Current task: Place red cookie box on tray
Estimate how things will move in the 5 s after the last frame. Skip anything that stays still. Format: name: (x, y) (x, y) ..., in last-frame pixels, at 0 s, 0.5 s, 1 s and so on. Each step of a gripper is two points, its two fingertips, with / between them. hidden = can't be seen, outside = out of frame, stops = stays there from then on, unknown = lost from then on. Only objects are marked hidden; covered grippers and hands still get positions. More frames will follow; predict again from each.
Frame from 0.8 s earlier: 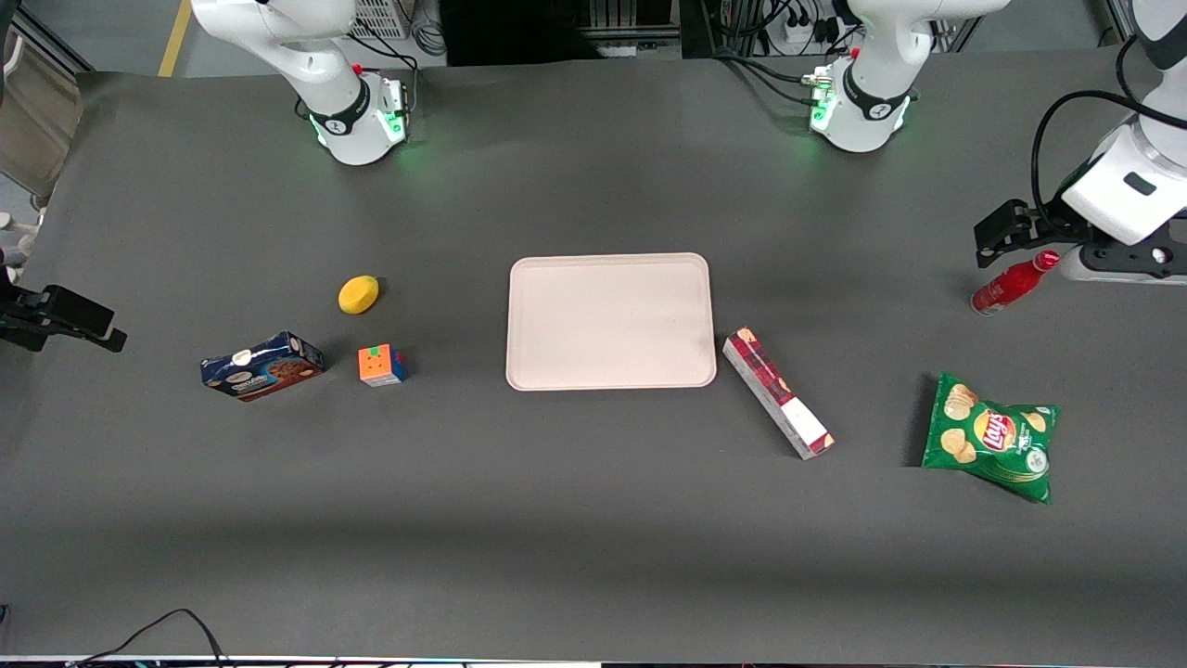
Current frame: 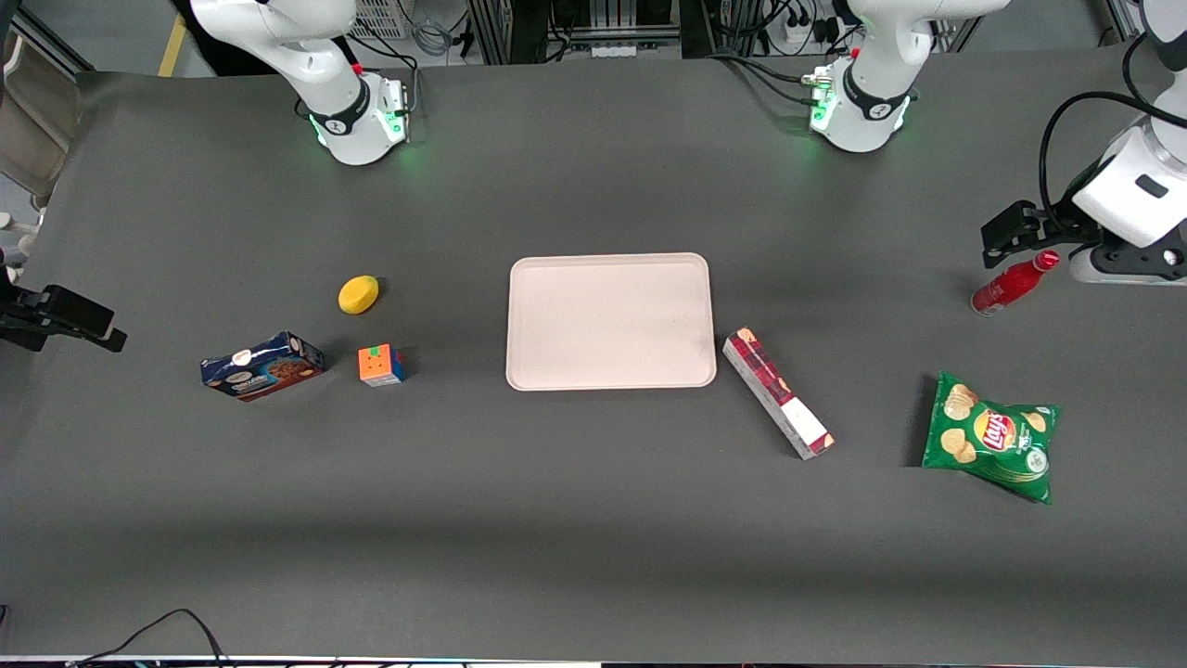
red cookie box: (777, 393) (777, 393) (777, 393) (777, 393) (777, 393) (777, 393) (777, 393) (781, 395) (786, 398) (793, 390) (741, 352)
gripper: (987, 262)/(1066, 264) (961, 261)/(1038, 262) (870, 274)/(938, 257) (797, 333)/(851, 305) (771, 380)/(817, 350) (754, 387)/(798, 361) (751, 392)/(793, 366) (748, 397)/(789, 374) (762, 399)/(776, 392) (781, 395)/(793, 388) (724, 344)/(738, 341)

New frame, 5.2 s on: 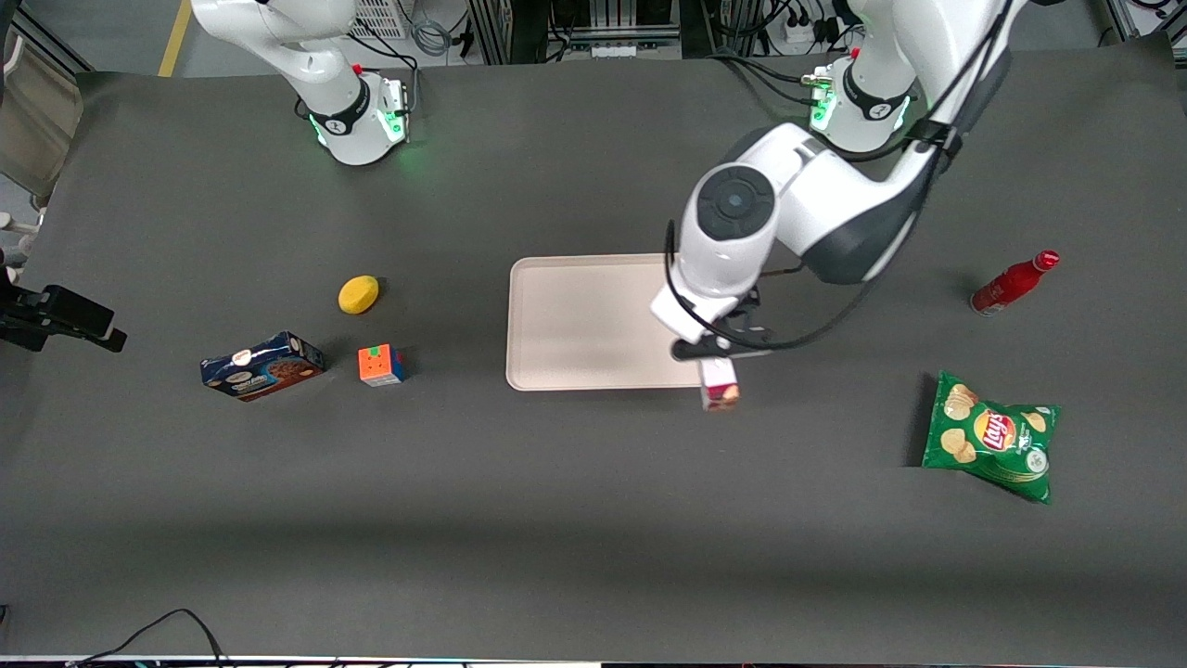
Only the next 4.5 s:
red cookie box: (716, 336) (668, 314) stops
gripper: (695, 323)/(709, 322) (662, 303)/(675, 304) (659, 293)/(671, 294) (663, 304)/(675, 304) (664, 311)/(676, 311) (658, 314)/(683, 313) (648, 316)/(696, 314) (661, 327)/(713, 326) (777, 287)/(848, 294) (970, 282)/(1048, 287)

